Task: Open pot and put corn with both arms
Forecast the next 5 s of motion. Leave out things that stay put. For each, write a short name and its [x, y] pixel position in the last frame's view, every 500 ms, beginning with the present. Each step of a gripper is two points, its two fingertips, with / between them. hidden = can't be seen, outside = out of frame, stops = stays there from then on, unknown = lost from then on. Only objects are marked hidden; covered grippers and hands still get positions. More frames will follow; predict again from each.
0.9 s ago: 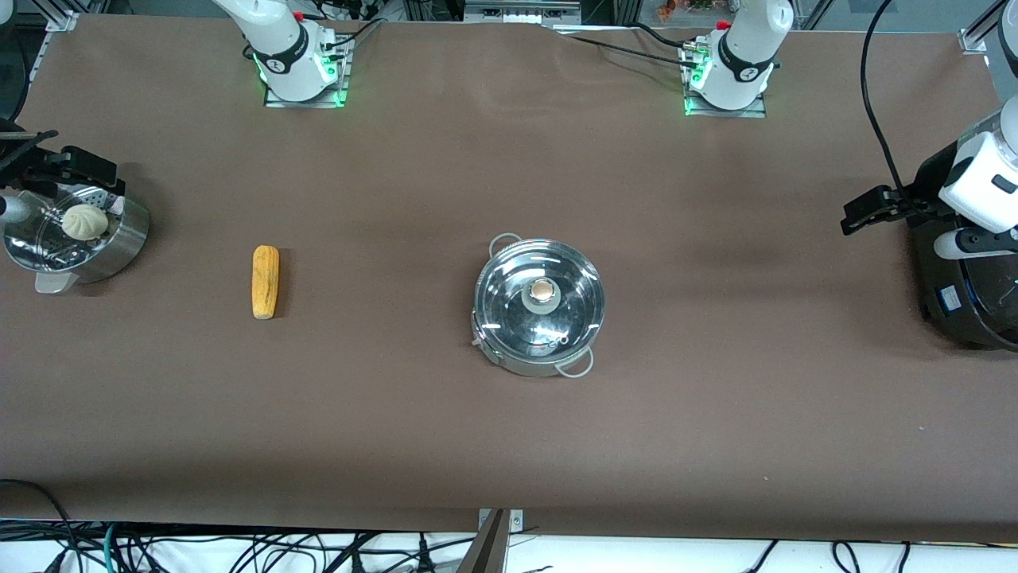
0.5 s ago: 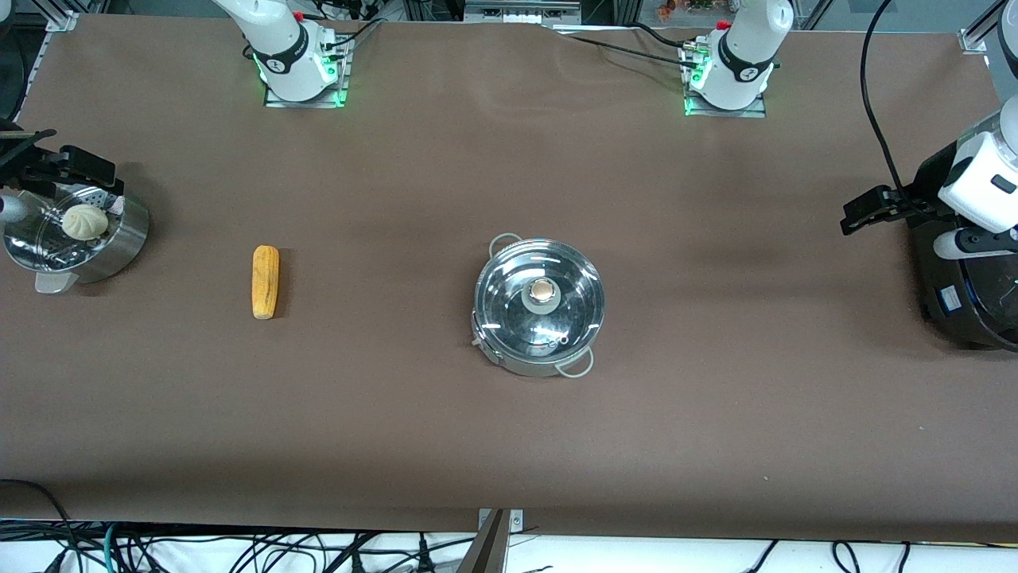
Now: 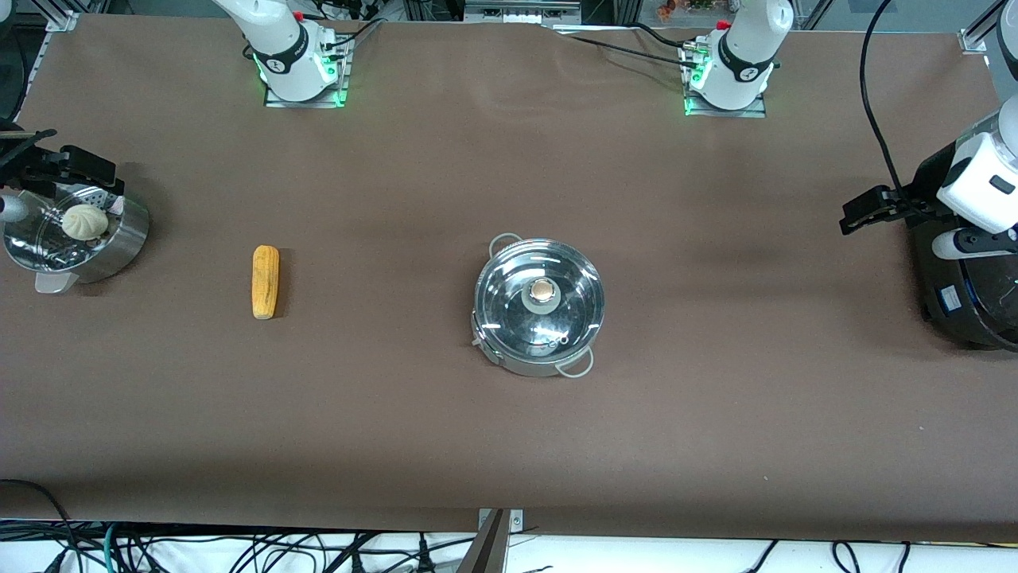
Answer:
yellow corn cob: [266, 282] [266, 282] [266, 282] [266, 282] [266, 282] [265, 282] [264, 285] [260, 295] [258, 310] stops
robot's left gripper: [843, 229]/[903, 223] [842, 228]/[902, 223] [849, 227]/[910, 221] [827, 215]/[885, 211] [668, 236]/[723, 227] [554, 278]/[604, 270] [522, 284]/[570, 274] [516, 286]/[562, 277] [518, 295]/[561, 285] [521, 303]/[562, 293] [527, 304]/[558, 297]
robot's right gripper: [58, 192]/[120, 190] [62, 194]/[124, 191] [73, 192]/[133, 189] [132, 228]/[183, 225] [207, 263]/[250, 264] [238, 271]/[277, 273] [258, 273]/[282, 274] [253, 282]/[272, 283] [257, 302]/[272, 301] stops

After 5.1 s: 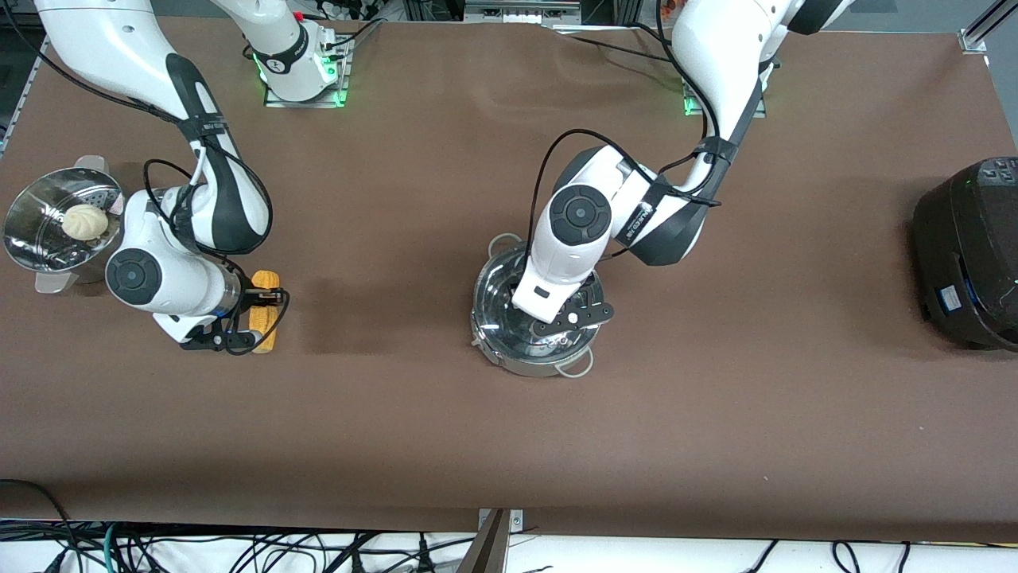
yellow corn cob: [264, 312] [266, 312] [266, 313] [288, 310] [350, 300] [473, 302] [525, 301] [542, 309] [552, 314] [556, 312] [560, 310]
glass pot lid with knob: [541, 298] [541, 298] [542, 297] [574, 295] [663, 292] [731, 290] [735, 290] [728, 293] stops
robot's left gripper: [527, 304]/[558, 296] [527, 303]/[558, 295] [528, 293]/[553, 287] [538, 288]/[563, 282] [650, 290]/[679, 286] [734, 285]/[761, 284] [733, 286]/[756, 285] [725, 291]/[748, 290] [730, 288]/[774, 285] [799, 246]/[855, 243] [831, 225]/[892, 221]
robot's right gripper: [260, 302]/[276, 301] [262, 301]/[277, 301] [262, 301]/[277, 300] [258, 310]/[274, 309] [326, 296]/[343, 296] [479, 286]/[495, 289] [524, 293]/[539, 295] [523, 285]/[559, 287] [491, 286]/[537, 289] [357, 283]/[411, 283] [196, 238]/[255, 238]

